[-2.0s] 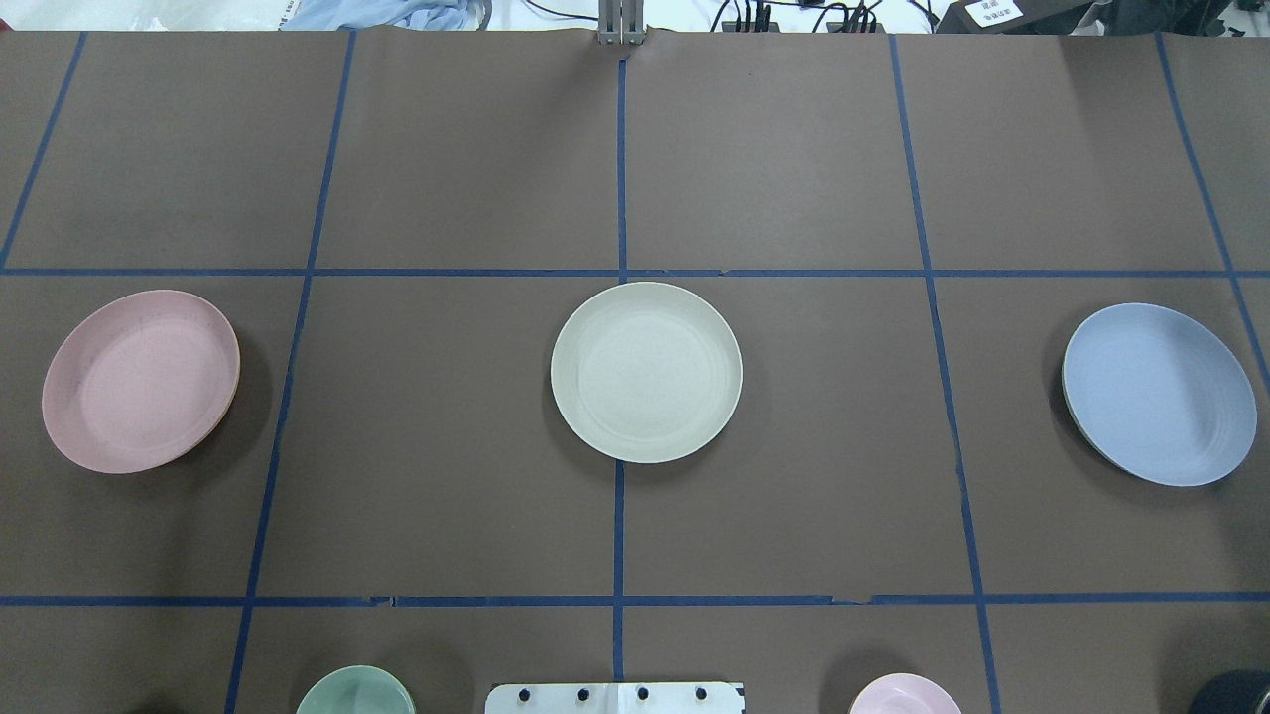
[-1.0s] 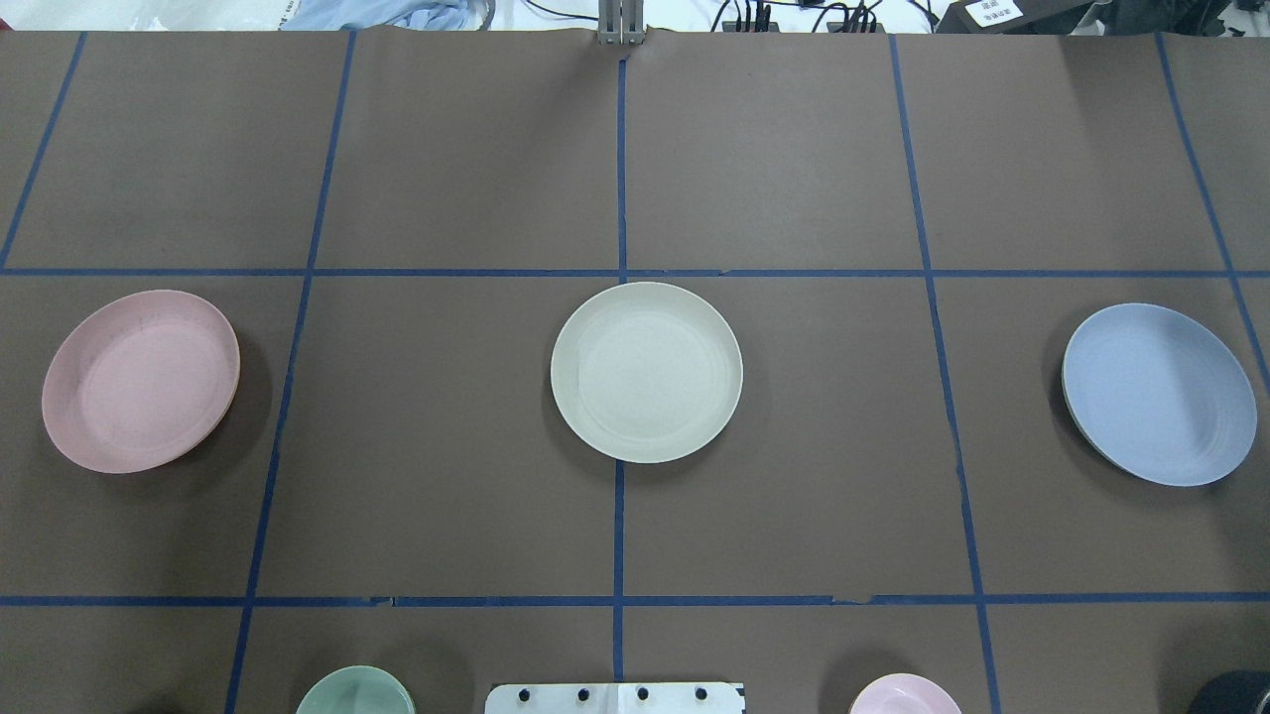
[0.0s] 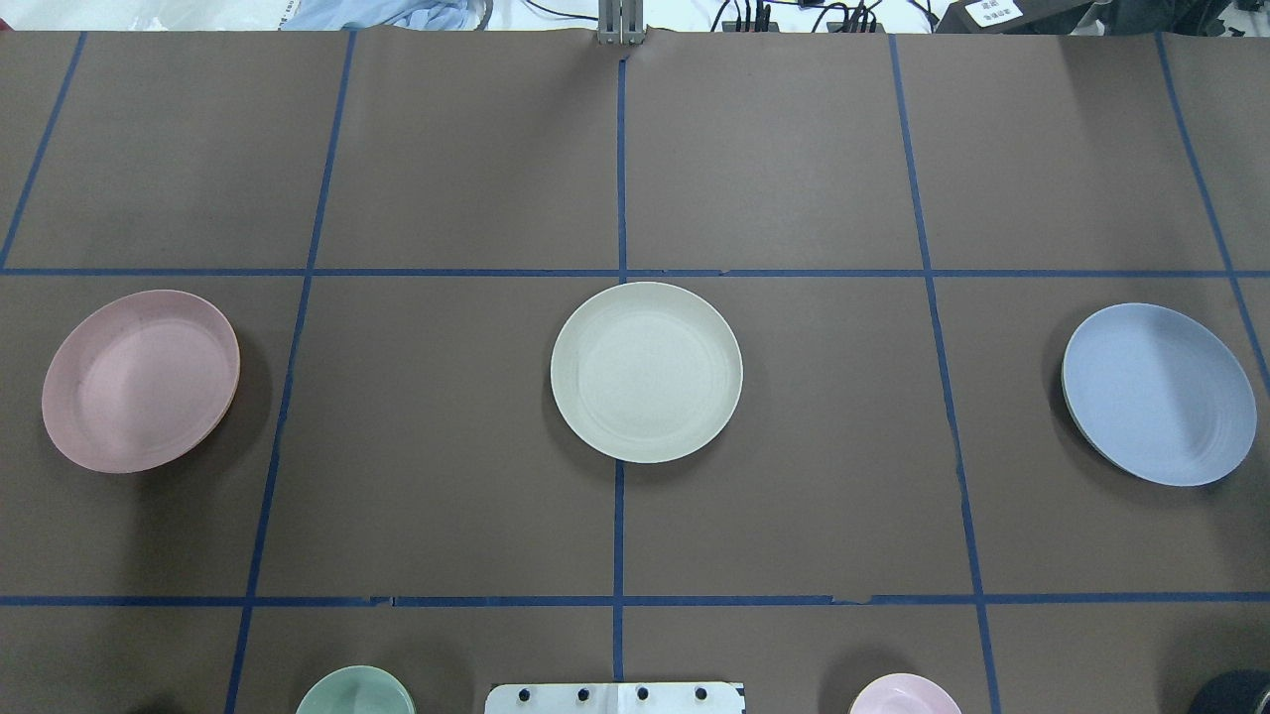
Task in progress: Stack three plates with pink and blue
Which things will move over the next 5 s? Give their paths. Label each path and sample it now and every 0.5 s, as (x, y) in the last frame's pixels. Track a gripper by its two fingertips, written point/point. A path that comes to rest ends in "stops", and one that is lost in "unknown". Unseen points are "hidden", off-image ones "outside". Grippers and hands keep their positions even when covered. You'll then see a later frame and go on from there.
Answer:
pink plate: (141, 381) (141, 381) (150, 377) (160, 372) (176, 344) (230, 279) (330, 250) (463, 298) (514, 320) (529, 330) (596, 361)
blue plate: (1159, 395) (1159, 395) (1159, 395) (1159, 395) (1159, 395) (1159, 395) (1159, 395) (1159, 395) (1159, 395) (1149, 394) (1114, 382)
robot's left gripper: outside (35, 361)/(91, 357) (62, 371)/(91, 369) (81, 373)/(83, 373) (76, 346)/(78, 346) (130, 282)/(133, 281) (229, 264)/(232, 263) (371, 318)/(374, 316) (414, 345)/(418, 343) (427, 354)/(430, 353) (491, 384)/(494, 383)
robot's right gripper: outside outside outside outside outside outside (1238, 314)/outside (1209, 357)/outside (1213, 370)/outside (1218, 371)/(1225, 370) (1196, 365)/(1199, 365)

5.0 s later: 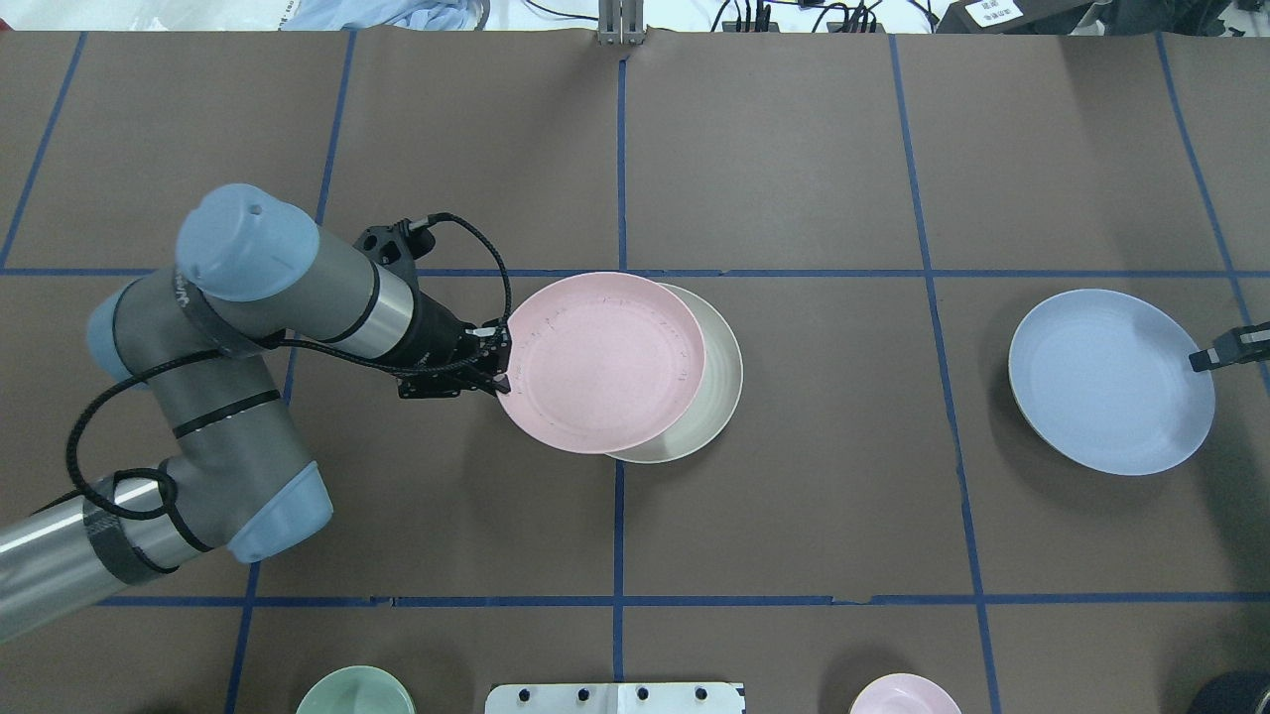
pink plate: (601, 363) (631, 360) (645, 362) (647, 366) (647, 369) (647, 369) (647, 369) hidden hidden hidden hidden
blue plate: (1111, 381) (1110, 362) (1106, 350) (1072, 325) (996, 287) (800, 284) (683, 314) (649, 367) stops
robot's left gripper: (497, 386)/(500, 384) (542, 387)/(545, 385) (549, 376)/(553, 374) (528, 378)/(568, 359) (445, 346)/(513, 322) (326, 296)/(399, 290) (248, 273)/(323, 273) (227, 267)/(304, 267) (223, 268)/(300, 268) (182, 263)/(260, 268) outside/(62, 233)
robot's right gripper: (1195, 364)/(1197, 364) (1189, 348)/(1191, 348) (1187, 338)/(1190, 338) (1173, 321)/(1176, 321) (1073, 288)/(1075, 289) (896, 290)/(899, 291) (778, 315)/(781, 316) (746, 359)/(749, 359) (731, 351)/(755, 354) (792, 259)/(862, 275) (1023, 236)/(1092, 232)

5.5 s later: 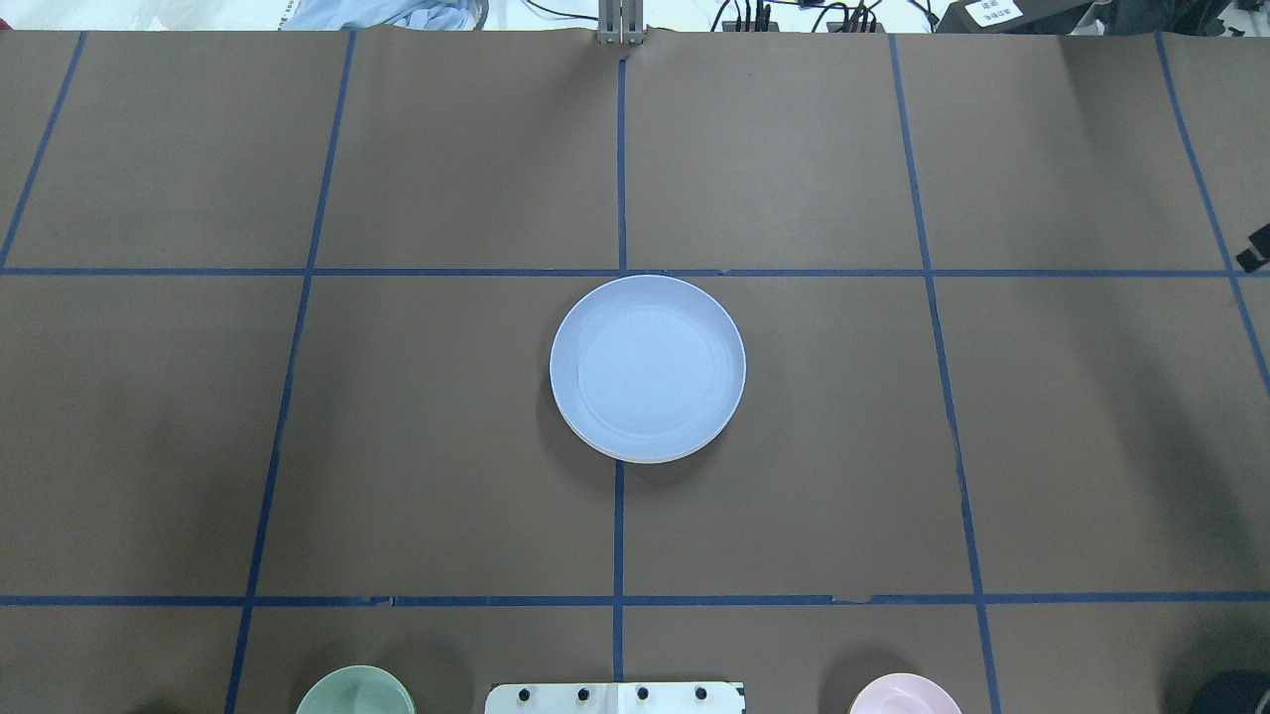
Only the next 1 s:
robot's right gripper: (1239, 266)/outside outside outside

